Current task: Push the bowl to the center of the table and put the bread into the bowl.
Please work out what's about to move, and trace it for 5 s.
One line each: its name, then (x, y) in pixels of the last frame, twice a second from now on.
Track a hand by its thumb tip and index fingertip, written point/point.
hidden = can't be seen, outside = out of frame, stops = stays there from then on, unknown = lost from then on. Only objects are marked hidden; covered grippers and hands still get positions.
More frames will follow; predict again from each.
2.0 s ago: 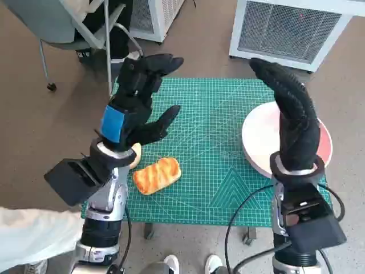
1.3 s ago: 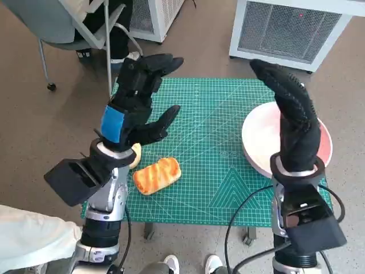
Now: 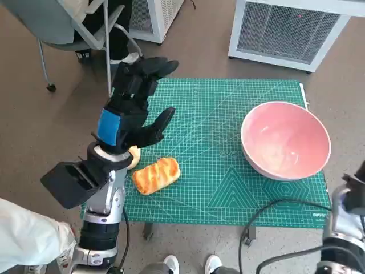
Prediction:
pink bowl: (286, 141) (286, 141) (285, 141) (282, 139) (266, 135) (247, 133) (231, 132) (227, 132) stops
left robot hand: (173, 109)/(176, 63) (169, 109)/(173, 64) (164, 108)/(167, 63) (159, 109)/(161, 64) (153, 112)/(155, 68) (148, 116)/(149, 73) (144, 121)/(143, 78) (142, 137)/(144, 93) (141, 156)/(147, 110) (150, 173)/(158, 128) (159, 189)/(169, 147)
right robot hand: outside outside (363, 133)/(357, 124) (354, 128)/(336, 120) (334, 116)/(312, 111) (314, 105)/(292, 102) (298, 96)/(277, 95) (303, 80)/(281, 73) (315, 62)/(289, 48) (307, 78)/(279, 55) (299, 93)/(270, 63)

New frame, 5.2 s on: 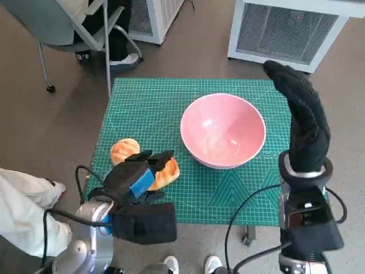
long striped bread: (157, 176) (157, 176) (157, 176) (157, 174) (154, 168) (149, 134) (183, 112) (210, 102) (223, 116) (224, 125) (225, 133)
left robot hand: (163, 195)/(172, 153) (166, 193)/(175, 153) (169, 190)/(177, 154) (169, 187)/(177, 155) (167, 181)/(175, 151) (163, 148)/(171, 115) (192, 127)/(209, 92) (216, 118)/(238, 84) (227, 131)/(252, 103) (206, 125)/(232, 92) (182, 117)/(209, 78)
right robot hand: (296, 99)/(266, 65) (292, 102)/(262, 68) (289, 104)/(259, 71) (288, 105)/(258, 72) (288, 106)/(258, 72) (288, 106)/(260, 72) (292, 107)/(264, 73) (295, 107)/(269, 74) (301, 108)/(276, 74) (303, 109)/(280, 75) (306, 111)/(283, 76)

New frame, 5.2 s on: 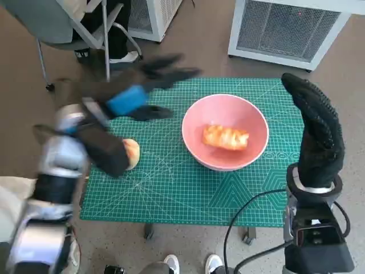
long striped bread: (225, 138) (227, 147) (227, 146) stops
round bread bun: (126, 154) (128, 154) (128, 154) (128, 154) (127, 153) (126, 153) (128, 129) (153, 98) (201, 99) (225, 111) (225, 119)
left robot hand: (171, 114)/(199, 72) (127, 124)/(149, 87) (117, 148)/(138, 112) (123, 162)/(144, 130) (122, 163)/(143, 135) (121, 164)/(143, 140) (127, 144)/(145, 117) (152, 116)/(171, 85) (196, 115)/(222, 87) (219, 126)/(250, 98) (225, 133)/(258, 99)

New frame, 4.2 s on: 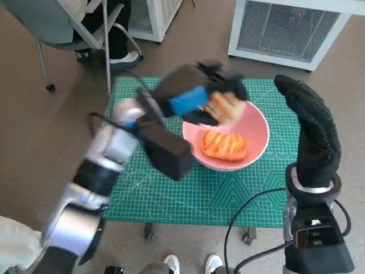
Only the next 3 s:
round bread bun: (224, 107) (225, 115) (226, 122) stops
left robot hand: (216, 123)/(245, 96) (222, 129)/(253, 98) (227, 135)/(261, 100) (222, 127)/(244, 76) (204, 120)/(209, 61) (187, 122)/(190, 66) (178, 126)/(185, 71)
right robot hand: (303, 112)/(278, 79) (308, 115)/(284, 82) (312, 118)/(291, 84) (314, 118)/(293, 84) (311, 116)/(290, 82) (306, 114)/(283, 80) (302, 114)/(279, 80)

